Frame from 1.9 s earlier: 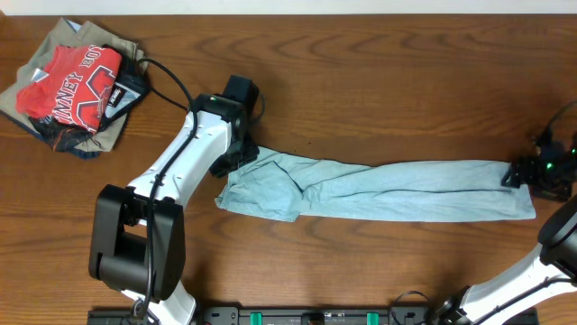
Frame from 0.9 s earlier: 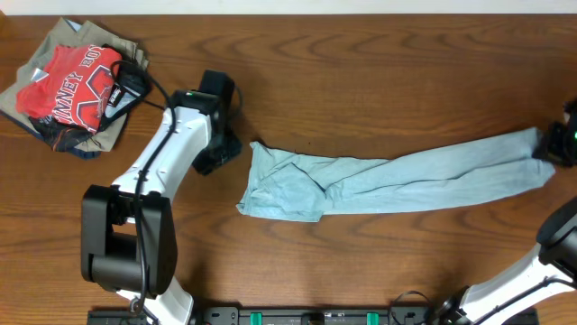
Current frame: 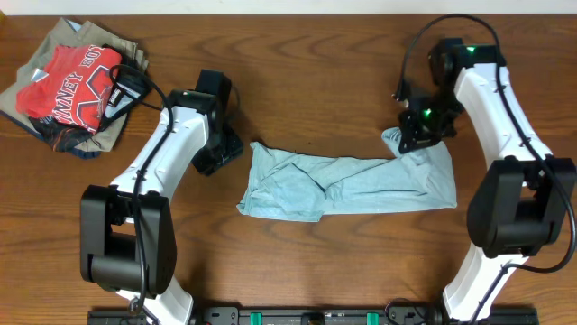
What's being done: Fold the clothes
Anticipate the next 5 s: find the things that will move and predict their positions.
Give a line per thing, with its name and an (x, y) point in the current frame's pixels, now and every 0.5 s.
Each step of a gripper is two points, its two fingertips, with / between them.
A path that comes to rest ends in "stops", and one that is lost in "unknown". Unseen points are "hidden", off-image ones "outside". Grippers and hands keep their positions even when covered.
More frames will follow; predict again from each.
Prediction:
light blue garment: (352, 182) (350, 184) (350, 185) (350, 185) (350, 185) (349, 184) (349, 183) (349, 183) (349, 183) (353, 184) (293, 170)
robot's left gripper: (217, 165)/(233, 155) (217, 165)/(233, 155) (217, 165)/(233, 155) (217, 165)/(233, 155) (217, 165)/(233, 155) (217, 165)/(233, 155) (217, 165)/(233, 155) (221, 167)/(244, 154) (243, 172)/(270, 162) (270, 185)/(272, 184) (215, 157)/(216, 157)
robot's right gripper: (402, 152)/(402, 152) (403, 167)/(403, 167) (378, 166)/(395, 164) (367, 174)/(388, 169) (367, 176)/(370, 175) (379, 160)/(379, 160) (366, 157)/(374, 155) (382, 155)/(399, 152) (419, 154)/(437, 154) (428, 153)/(446, 154) (436, 153)/(455, 155)

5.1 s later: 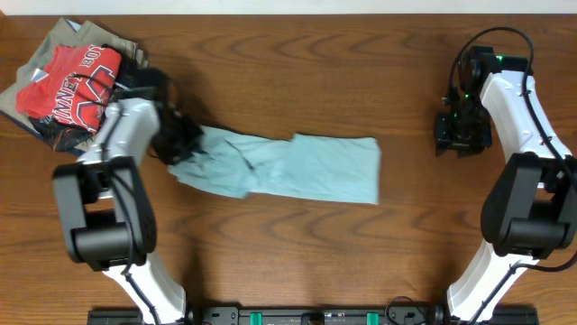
light blue garment: (278, 166) (285, 158) (297, 156) (312, 157) (313, 157) (313, 157) (313, 157) (313, 157) (313, 157) (316, 160) (290, 139)
robot's left gripper: (197, 149)/(197, 148) (219, 116)/(219, 115) (323, 129)/(324, 129) (340, 147)/(352, 146) (276, 108)/(289, 105) (228, 104)/(246, 96) (228, 108)/(246, 100) (228, 111)/(255, 99) (255, 120)/(285, 110) (291, 146)/(302, 143) (271, 131)/(272, 131)
robot's right gripper: (438, 153)/(456, 156) (439, 152)/(458, 154) (439, 152)/(458, 154) (438, 152)/(458, 154) (388, 133)/(403, 135) (308, 146)/(323, 136) (326, 189)/(336, 185) (384, 176)/(399, 173) (402, 169)/(418, 168) (404, 168)/(420, 166) (412, 167)/(428, 166)

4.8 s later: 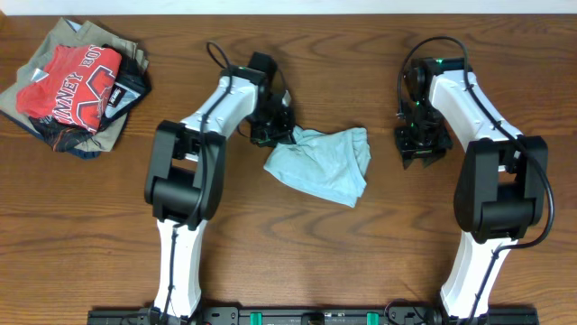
light blue garment: (321, 163) (243, 102) (88, 38) (68, 74) stops
robot's left gripper: (292, 143)/(293, 143) (204, 76)/(206, 76) (36, 40)/(38, 38) (9, 108)/(36, 71) (58, 72)/(94, 41) (148, 133)/(192, 116) (154, 155)/(200, 142) (148, 214)/(195, 201) (143, 217)/(192, 204) stops
robot's right gripper: (406, 167)/(423, 166) (418, 166)/(435, 166) (418, 166)/(435, 166) (409, 161)/(441, 161) (419, 101)/(461, 106) (438, 91)/(478, 104) (440, 102)/(483, 114) (439, 137)/(488, 143) (434, 191)/(484, 197) stops

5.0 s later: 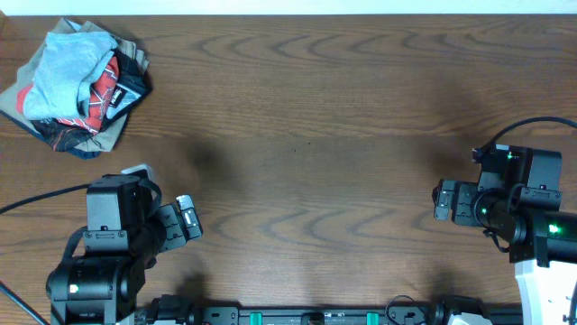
robot's left gripper: (144, 217)/(192, 204) (144, 217)/(192, 204) (144, 218)/(193, 205) (144, 218)/(193, 205) (144, 218)/(193, 205) (144, 218)/(193, 205) (144, 218)/(193, 205) (125, 212)/(176, 198) (129, 204)/(174, 189) (134, 194)/(178, 181) (134, 194)/(178, 181)
robot's right gripper: (434, 191)/(484, 197) (435, 191)/(485, 196) (420, 175)/(473, 167) (412, 178)/(462, 171) (411, 184)/(461, 178) stops

